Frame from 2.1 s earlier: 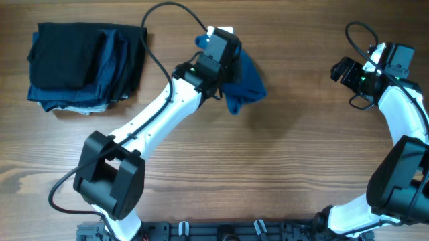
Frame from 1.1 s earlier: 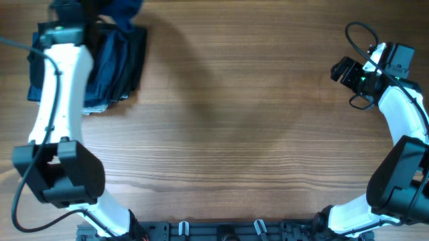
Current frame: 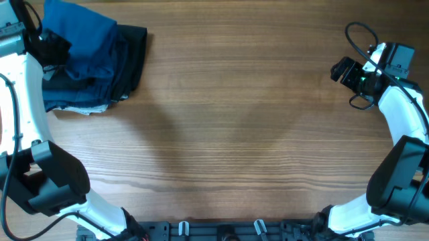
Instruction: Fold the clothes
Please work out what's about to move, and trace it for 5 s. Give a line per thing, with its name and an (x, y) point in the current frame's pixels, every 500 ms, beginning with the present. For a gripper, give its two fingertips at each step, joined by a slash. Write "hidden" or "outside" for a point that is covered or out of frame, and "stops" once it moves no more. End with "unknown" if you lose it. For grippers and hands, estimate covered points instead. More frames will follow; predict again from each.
folded blue garment: (79, 40) (76, 42) (76, 42) (74, 44) stops
robot's left gripper: (63, 60)/(66, 56) (37, 54)/(45, 38) (53, 28)/(53, 28) (51, 45)/(51, 45) (62, 5)/outside (98, 11)/outside stops
robot's right gripper: (333, 69)/(358, 84) (333, 69)/(358, 84) (333, 69)/(358, 84) (333, 69)/(358, 84) (333, 69)/(358, 84) (333, 69)/(358, 84) (333, 69)/(358, 84) (334, 67)/(359, 82) (335, 37)/(373, 43) (339, 123)/(386, 105) (341, 161)/(386, 146)

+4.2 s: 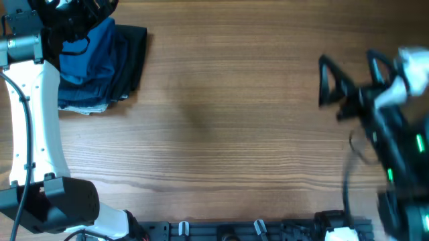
robot's left gripper: (98, 11)/outside (98, 12)/outside (98, 11)/outside (98, 12)/outside (98, 11)/outside (98, 11)/outside (98, 11)/outside (98, 11)/outside (98, 11)/outside (98, 11)/outside (106, 21)/(129, 2)
robot's right gripper: (327, 60)/(371, 52) (342, 149)/(387, 132) (334, 147)/(378, 136) (320, 124)/(360, 115) (309, 120)/(346, 114) (296, 126)/(335, 116) (294, 129)/(332, 119) (309, 123)/(347, 122) stops

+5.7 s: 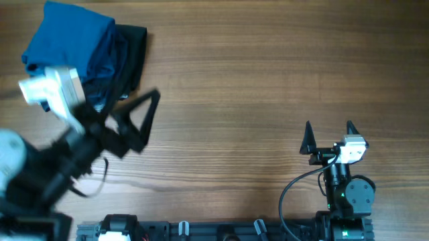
robot's left gripper: (121, 81)/(155, 90) (119, 127)/(150, 124) (114, 123)/(144, 120) (110, 127)/(140, 122) (111, 129)/(145, 127) stops

